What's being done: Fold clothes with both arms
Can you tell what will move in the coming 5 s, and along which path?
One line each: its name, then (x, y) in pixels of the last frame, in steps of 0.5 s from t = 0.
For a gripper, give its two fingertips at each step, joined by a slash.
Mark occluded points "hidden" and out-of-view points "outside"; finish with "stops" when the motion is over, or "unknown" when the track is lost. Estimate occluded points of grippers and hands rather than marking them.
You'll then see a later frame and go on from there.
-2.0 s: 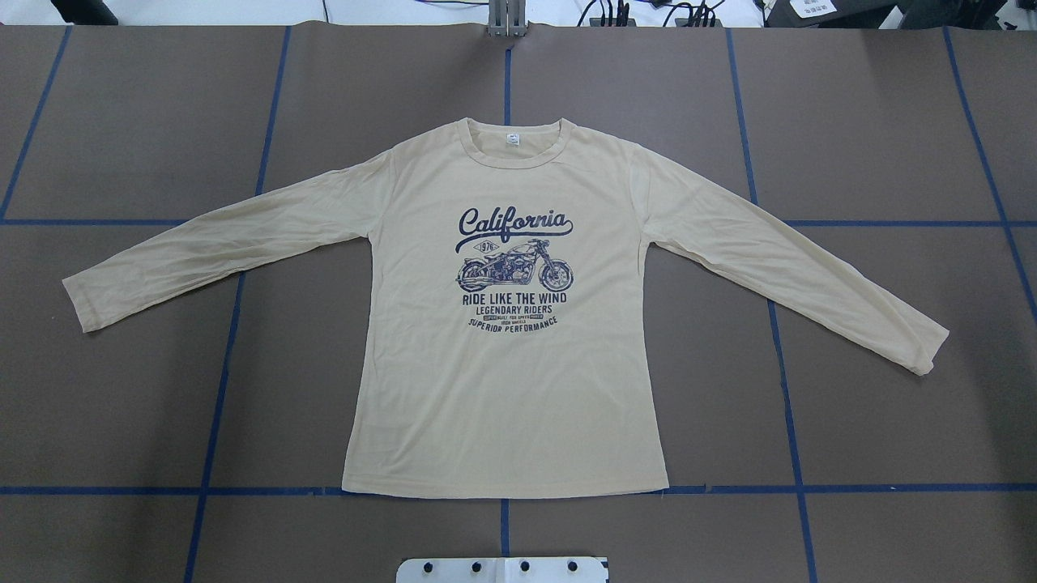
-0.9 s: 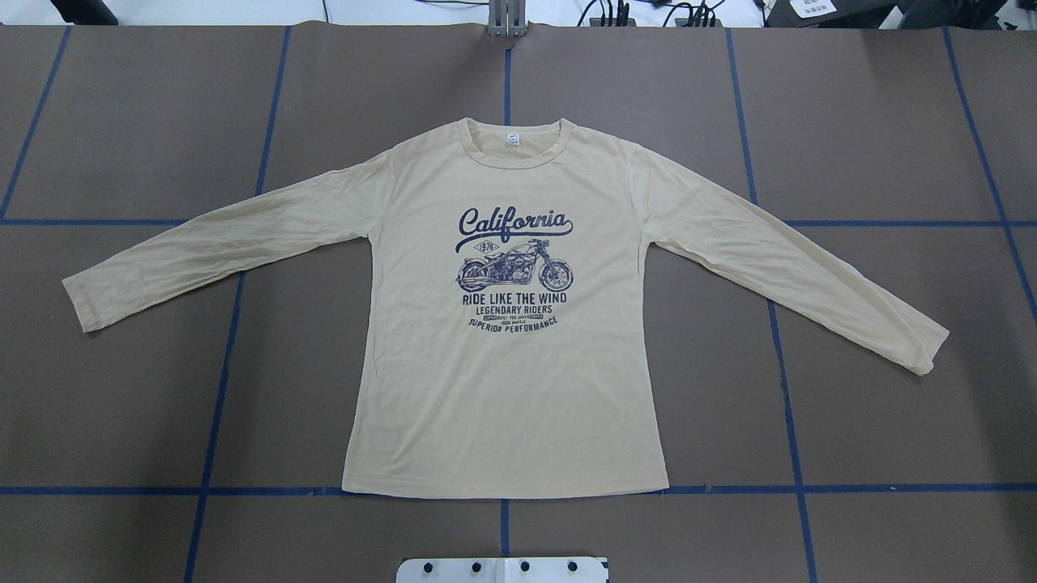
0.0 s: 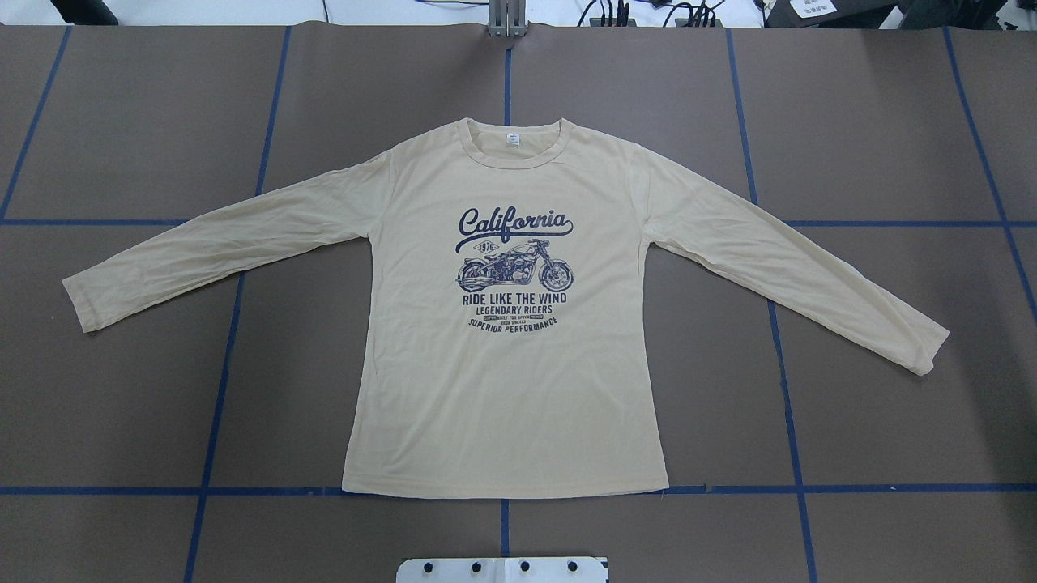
robot's right gripper: outside outside (940, 250)/(999, 245) (920, 282)/(968, 279) (925, 315)/(962, 311) (923, 330)/(958, 324) (919, 331)/(950, 325) (921, 332)/(950, 326) (923, 333)/(947, 329) (927, 328)/(928, 327) (914, 287)/(915, 286)

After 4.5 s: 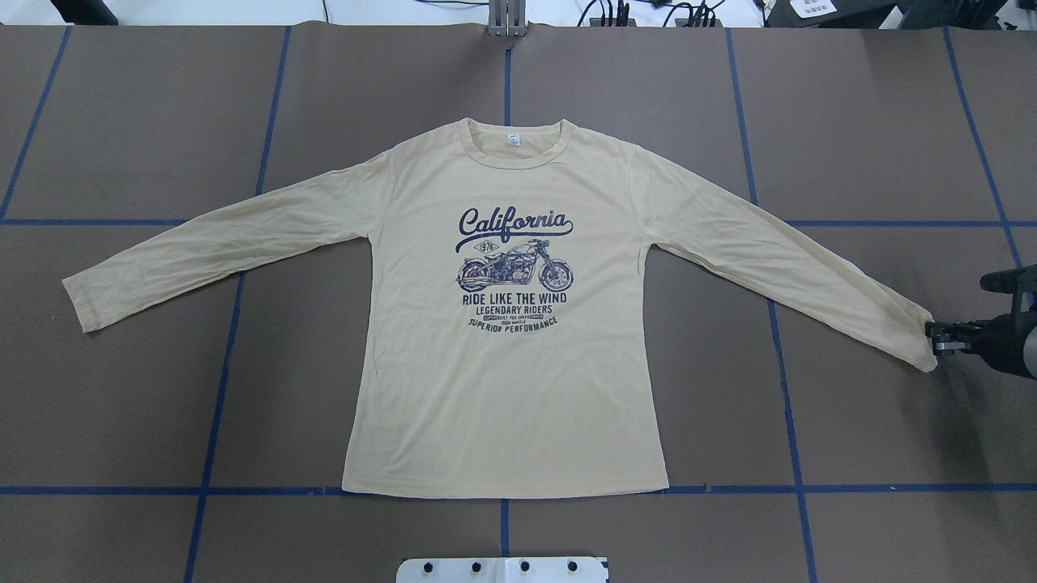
cream long-sleeve shirt: (506, 301) (498, 301) (490, 301) (483, 302) (478, 303) stops
robot's left gripper: outside outside outside outside outside outside outside outside outside outside outside/(19, 259)
robot's right gripper: (928, 328)/(929, 328) (918, 292)/(919, 292) (800, 186)/(801, 186) (605, 147)/(606, 147) (449, 144)/(450, 144) (383, 129)/(384, 129) (361, 137)/(364, 138) (313, 127)/(370, 137) (363, 97)/(435, 111) (604, 121)/(676, 120) (826, 194)/(893, 180)

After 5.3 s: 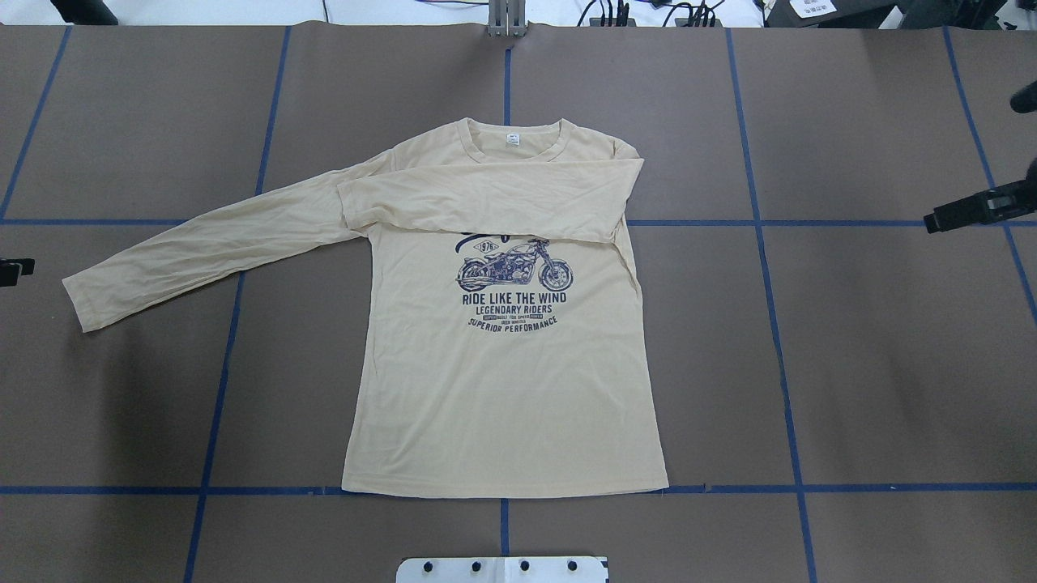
robot's left gripper: outside/(32, 266) (29, 262)/(69, 271) (62, 264)/(81, 268) (62, 266)/(80, 269) (61, 268)/(80, 271) (62, 271)/(82, 276) (66, 276)/(87, 280) (64, 282)/(85, 287) (67, 285)/(87, 290) (78, 286)/(81, 287) (105, 280)/(105, 280)
robot's right gripper: (924, 223)/(989, 208) (986, 243)/outside stops

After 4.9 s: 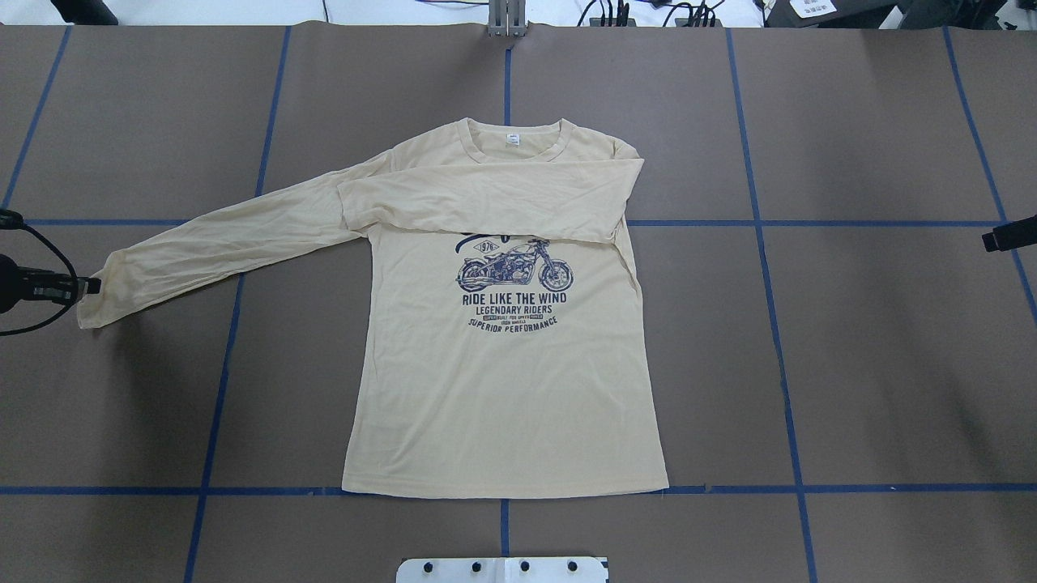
cream long-sleeve shirt: (472, 304) (482, 306) (492, 307) (498, 309) (502, 311) stops
robot's left gripper: (97, 285)/(98, 285) (140, 246)/(140, 246) (272, 177)/(273, 177) (458, 136)/(458, 136) (569, 153)/(569, 153) (615, 185)/(615, 185) (631, 190)/(632, 189) (611, 187)/(627, 182) (548, 188)/(559, 185) (398, 243)/(457, 238) (349, 329)/(414, 330)
robot's right gripper: (989, 243)/outside (989, 243)/outside (988, 242)/outside (987, 242)/outside (987, 242)/outside (987, 242)/outside (987, 241)/outside (986, 241)/outside (974, 235)/outside (871, 249)/(937, 248) (757, 338)/(825, 343)

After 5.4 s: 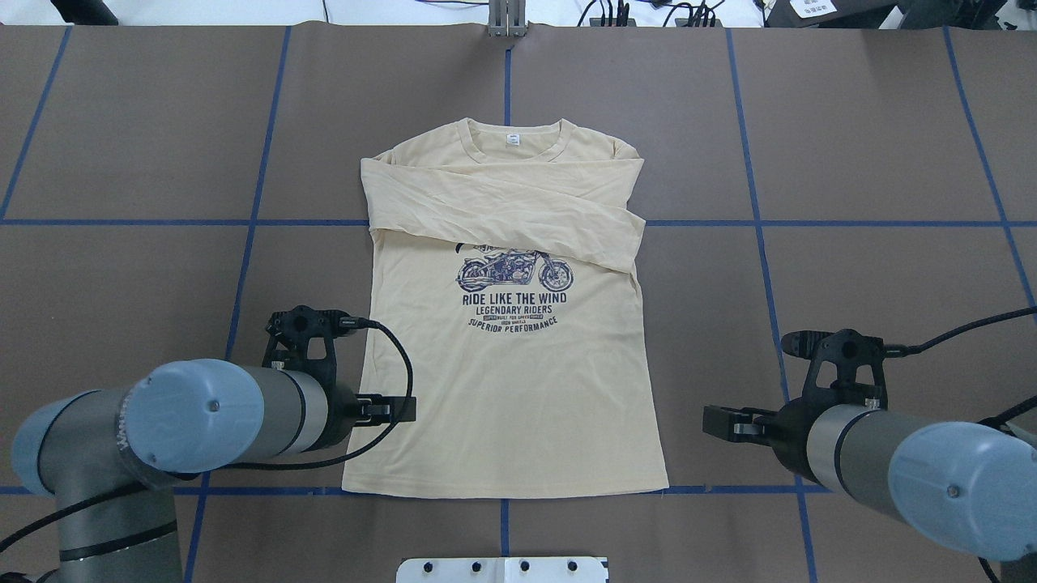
robot's left gripper: (342, 407)/(405, 407) (334, 461)/(389, 459) (335, 473)/(380, 471) (340, 475)/(377, 474) (358, 474)/(359, 474) (364, 474)/(365, 474) stops
robot's right gripper: (714, 411)/(785, 417) (692, 435)/(763, 440) (669, 434)/(742, 440) (667, 436)/(740, 441) (667, 436)/(740, 441) (655, 441)/(724, 446) (649, 470)/(701, 473) (659, 488)/(683, 490) (653, 489)/(675, 491) (653, 485)/(675, 486) (656, 484)/(660, 484)

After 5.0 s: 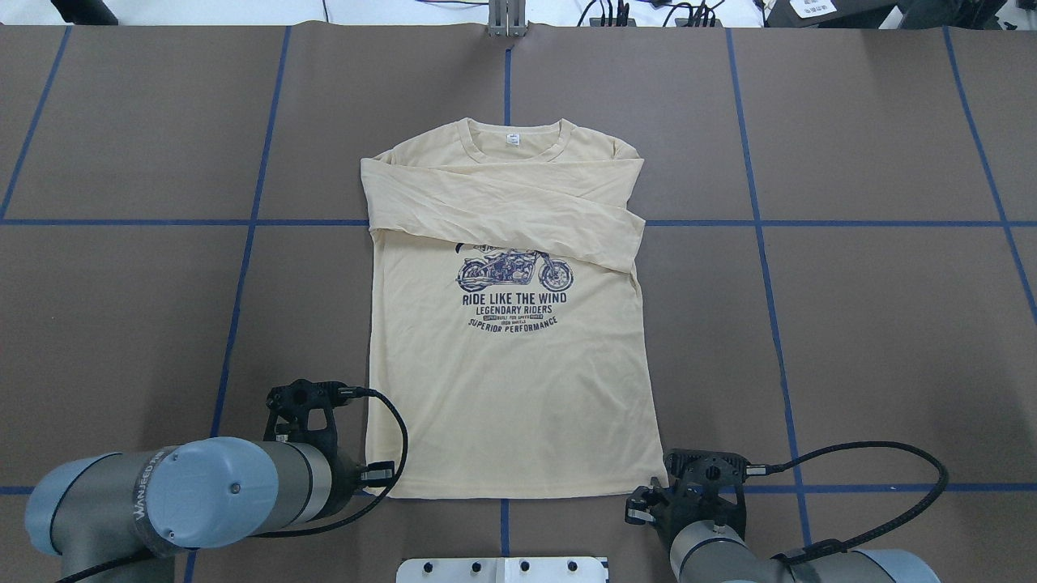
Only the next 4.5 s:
cream long-sleeve shirt: (506, 314) (505, 355) (504, 395) (501, 420) (493, 407) (487, 357) (484, 341) (484, 336) stops
robot's left gripper: (370, 474)/(371, 474) (373, 474)/(373, 474) (365, 500)/(366, 500) outside (339, 488)/(340, 488) (334, 373)/(334, 373) (323, 301)/(324, 301) (344, 266)/(345, 266) (347, 260)/(347, 260) (342, 249)/(343, 249)
robot's right gripper: (656, 484)/(660, 484) (646, 474)/(647, 474) (667, 480)/(667, 480) (716, 561)/(716, 561) (645, 445)/(645, 445) (628, 318)/(628, 318) (620, 270)/(621, 270) (603, 249)/(603, 249) (607, 239)/(607, 239) (610, 228)/(610, 228)

